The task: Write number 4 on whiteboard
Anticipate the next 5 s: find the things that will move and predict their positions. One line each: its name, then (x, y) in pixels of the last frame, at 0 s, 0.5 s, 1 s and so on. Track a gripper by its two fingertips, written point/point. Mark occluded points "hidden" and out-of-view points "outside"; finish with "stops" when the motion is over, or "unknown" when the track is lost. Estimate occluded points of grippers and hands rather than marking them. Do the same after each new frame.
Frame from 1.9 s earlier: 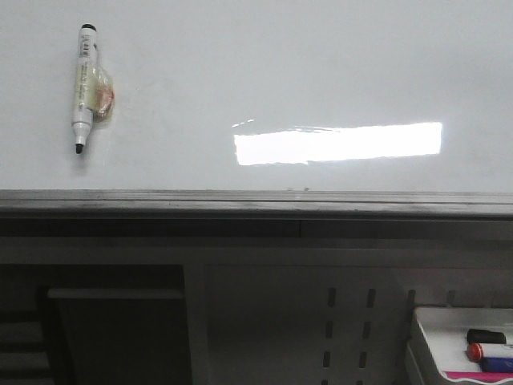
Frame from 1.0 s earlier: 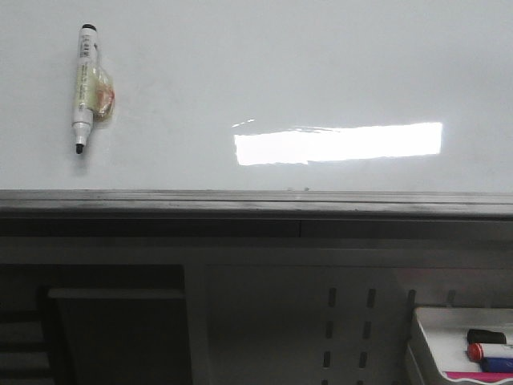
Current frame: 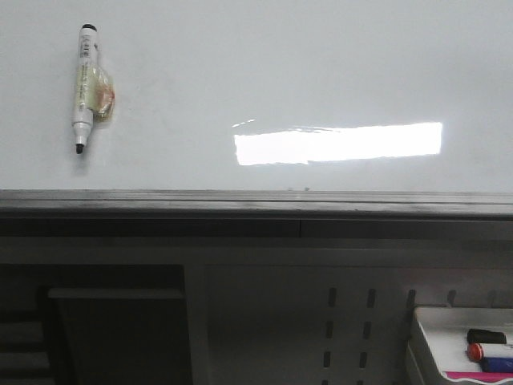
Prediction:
white marker with taped red magnet: (89, 89) (89, 89) (89, 89) (89, 89) (89, 89) (89, 89) (89, 89) (89, 89) (115, 84) (147, 78) (174, 73)
robot's left gripper: outside outside outside outside outside outside outside (66, 128)/(98, 127) (91, 134)/(100, 135) (130, 131)/(135, 140) (132, 135)/(136, 146)
robot's right gripper: outside outside outside outside outside outside outside outside outside outside/(452, 13) outside

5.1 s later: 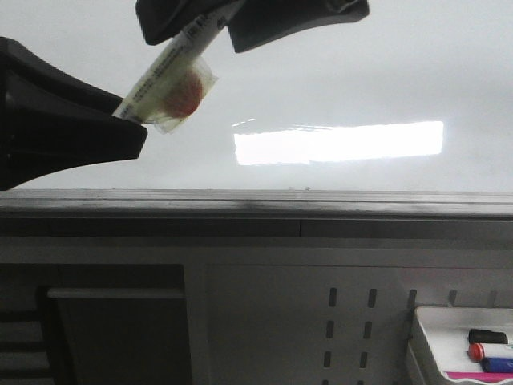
white marker with taped red magnet: (174, 73) (184, 80) (209, 14) (213, 34) (241, 50) (212, 37) (173, 73) (114, 61) (105, 56) (91, 64) (70, 92)
robot's left gripper: (132, 135)/(136, 145) (127, 120)/(139, 151) (36, 37)/(64, 63) (30, 40)/(58, 64) (29, 40)/(58, 64) (29, 40)/(58, 64) (53, 61)/(77, 94) (77, 99)/(99, 130) (89, 110)/(95, 119) (69, 108)/(77, 113) (29, 139)/(40, 136)
robot's right gripper: outside/(267, 0) outside outside outside outside outside (218, 24)/(230, 23) outside outside outside outside

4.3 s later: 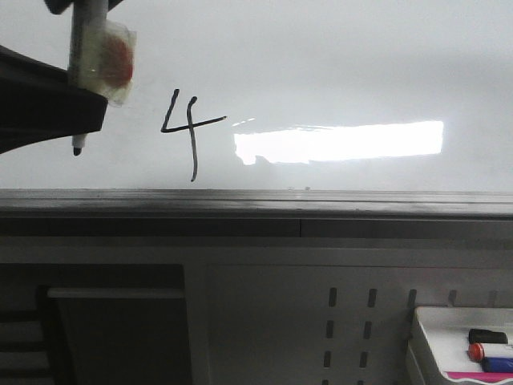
white marker with taped red magnet: (99, 53) (78, 81) (57, 109) (40, 131) stops
robot's left gripper: (89, 109)/(95, 117) (15, 136)/(25, 134) (34, 140)/(50, 135) (12, 106)/(49, 96) outside outside stops

